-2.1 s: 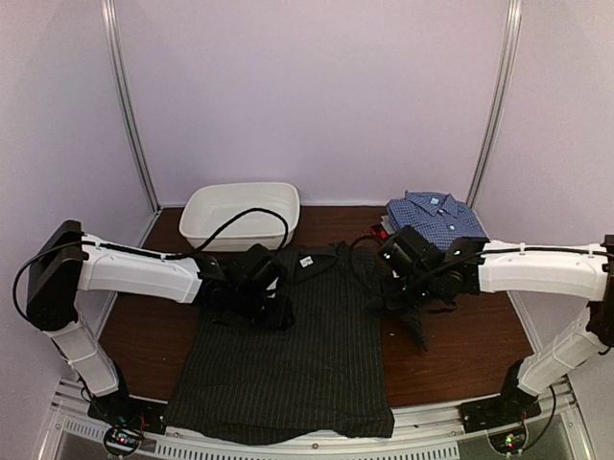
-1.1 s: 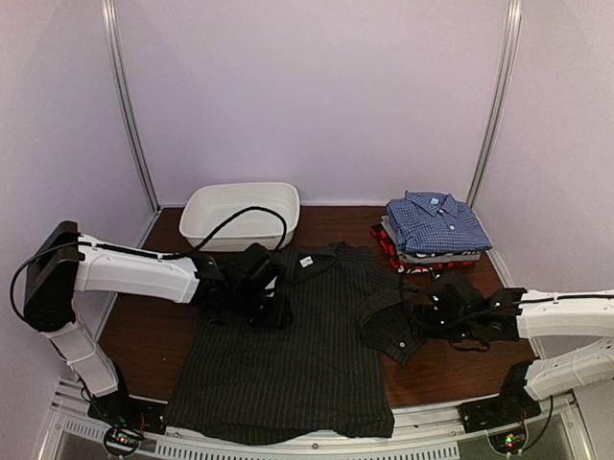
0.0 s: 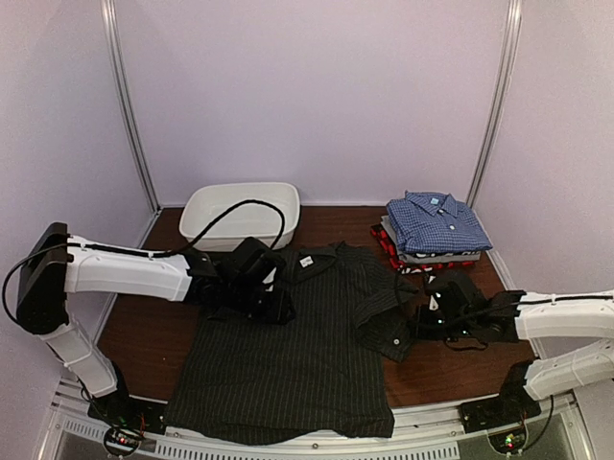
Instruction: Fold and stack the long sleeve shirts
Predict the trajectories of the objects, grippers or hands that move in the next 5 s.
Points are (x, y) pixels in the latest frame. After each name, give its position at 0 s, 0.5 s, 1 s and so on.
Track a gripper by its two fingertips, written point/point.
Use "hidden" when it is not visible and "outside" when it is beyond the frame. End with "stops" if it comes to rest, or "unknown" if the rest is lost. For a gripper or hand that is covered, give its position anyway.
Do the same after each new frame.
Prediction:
left gripper: (295, 315)/(289, 322) (301, 307)/(295, 313) (298, 303)/(292, 311) (297, 305)/(291, 313) (296, 306)/(290, 313) (296, 307)/(290, 313) (306, 302)/(302, 309) (313, 301)/(310, 308) (309, 291)/(304, 305) (302, 281)/(295, 300) (283, 274)/(279, 283)
right gripper: (407, 324)/(409, 330) (385, 293)/(386, 298) (348, 325)/(349, 331) (348, 335)/(351, 340) (348, 345)/(352, 349) (348, 355)/(353, 359) (348, 303)/(350, 309) (343, 258)/(344, 263) (320, 257)/(320, 263) (295, 263)/(296, 270) (302, 258)/(304, 272)

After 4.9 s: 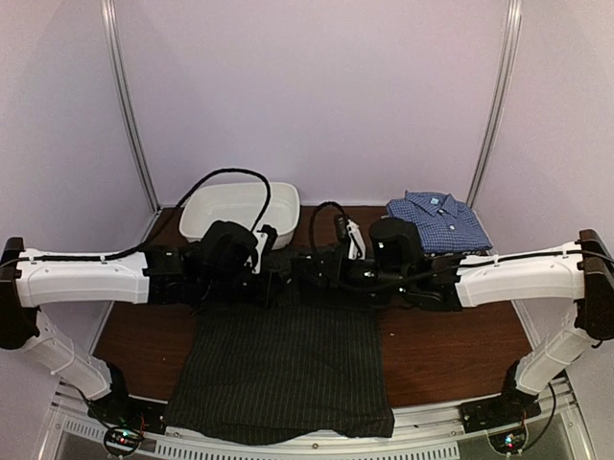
left gripper: (291, 277)/(286, 287) (250, 260)/(250, 266) (245, 288)/(245, 294) (279, 355)/(276, 361) (293, 360)/(291, 366) (307, 340)/(305, 345) (326, 291)/(324, 296) (292, 247)/(291, 252) (278, 247)/(277, 251) (289, 248)/(288, 253) (290, 248)/(288, 253)
right gripper: (291, 261)/(292, 274) (356, 246)/(360, 263) (365, 274)/(368, 284) (364, 279)/(367, 289) (360, 277)/(363, 284) (364, 264)/(367, 271) (374, 237)/(378, 249) (363, 246)/(369, 260) (339, 261)/(348, 278) (304, 270)/(316, 289) (306, 280)/(315, 293)

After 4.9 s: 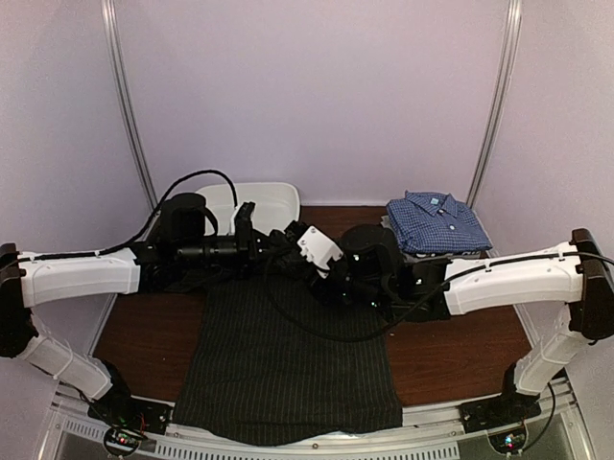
dark pinstriped long sleeve shirt: (278, 340) (278, 341) (278, 341) (278, 341) (278, 341) (278, 341) (278, 341) (280, 332) (277, 323) (273, 324) (272, 334)
left gripper: (290, 248)/(289, 253) (291, 246)/(286, 256) (291, 243)/(283, 260) (304, 249)/(293, 265) (305, 250)/(292, 266) (307, 252)/(295, 266) (310, 257)/(305, 265) (298, 205)/(296, 211) (247, 159)/(247, 165) (215, 171)/(215, 177) (199, 211)/(199, 217)
right gripper: (306, 282)/(316, 295) (307, 269)/(314, 280) (309, 256)/(311, 265) (309, 254)/(312, 263) (312, 258)/(315, 266) (315, 261)/(319, 270) (320, 261)/(325, 275) (373, 254)/(378, 270) (383, 260)/(388, 276) (351, 262)/(357, 276) (326, 239)/(329, 246)

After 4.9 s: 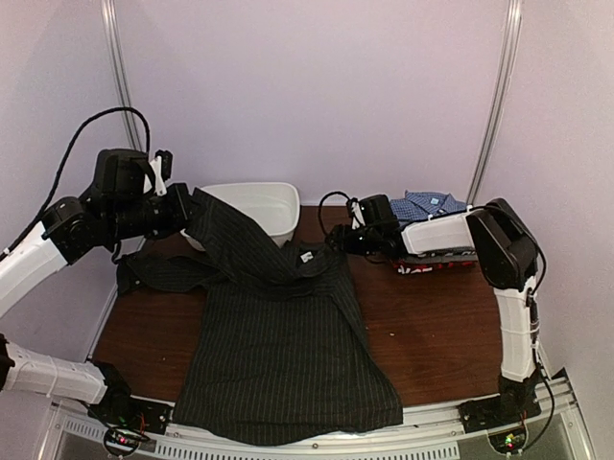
dark pinstriped long sleeve shirt: (272, 333) (272, 341) (272, 342) (275, 336) (275, 333) (272, 333) (272, 333) (272, 333) (269, 326) (261, 313) (265, 315)
left gripper: (200, 207)/(200, 213) (191, 245)/(191, 251) (209, 249)/(209, 255) (233, 227)/(232, 233) (218, 215)/(217, 221) (195, 217)/(194, 223) (197, 216)/(196, 222) (199, 212)/(198, 218) (204, 183)/(203, 189) (214, 139)/(214, 145) (220, 143)/(220, 148)
right gripper: (326, 239)/(329, 245) (325, 241)/(328, 247) (333, 243)/(336, 249) (369, 235)/(372, 243) (375, 243)/(380, 255) (379, 315)/(389, 329) (387, 365)/(396, 377) (391, 404)/(399, 413) (381, 412)/(386, 418) (344, 418)/(349, 423) (375, 418)/(380, 423)

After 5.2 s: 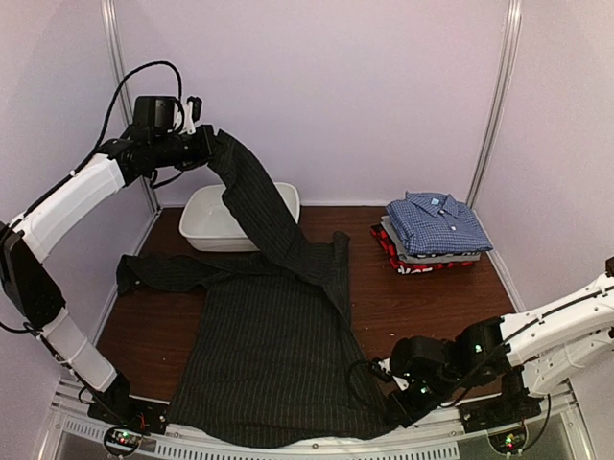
dark pinstriped long sleeve shirt: (267, 316) (264, 315) (261, 312) (258, 311) (258, 312) (256, 316) (255, 319) (258, 325) (263, 327) (272, 319) (274, 321)
left gripper: (222, 144)/(222, 149) (219, 135)/(219, 140) (217, 127)/(217, 133) (215, 123)/(215, 129) (216, 132)/(216, 138) (206, 151)/(206, 157) (187, 169)/(187, 175) (186, 188)/(186, 194) (191, 207)/(191, 213) (217, 221)/(217, 226) (250, 240)/(249, 246)
right gripper: (386, 418)/(390, 423) (363, 422)/(368, 427) (337, 418)/(342, 423) (314, 416)/(319, 422) (310, 392)/(316, 399) (339, 299)/(348, 309) (348, 274)/(358, 282) (342, 260)/(348, 267) (340, 246)/(342, 252) (349, 240)/(353, 247) (355, 273)/(365, 284)

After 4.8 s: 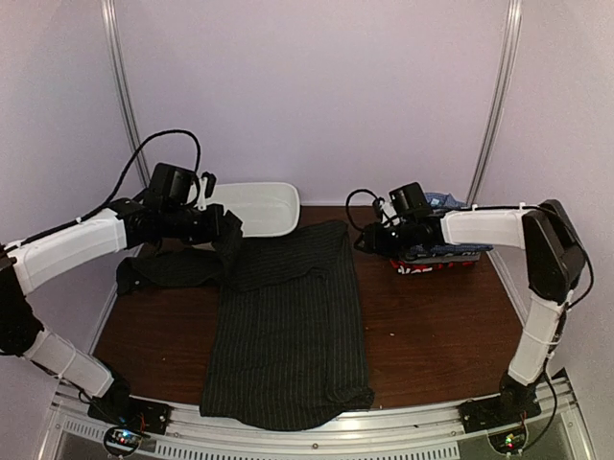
left gripper: (232, 224)/(232, 230) (279, 265)/(277, 271) (342, 270)/(339, 276) (346, 293)/(342, 297) (346, 298)/(342, 303) (346, 298)/(343, 303) (347, 298)/(343, 303) (347, 297)/(343, 302) (343, 289)/(339, 293) (343, 327)/(339, 331) (348, 348)/(344, 352)
right gripper: (354, 242)/(361, 252) (358, 322)/(371, 335) (358, 381)/(368, 394) (355, 402)/(363, 410) (346, 393)/(351, 398) (356, 402)/(363, 409) (354, 414)/(363, 423) (356, 412)/(366, 422) (376, 325)/(386, 338) (391, 282)/(399, 296) (384, 293)/(394, 305)

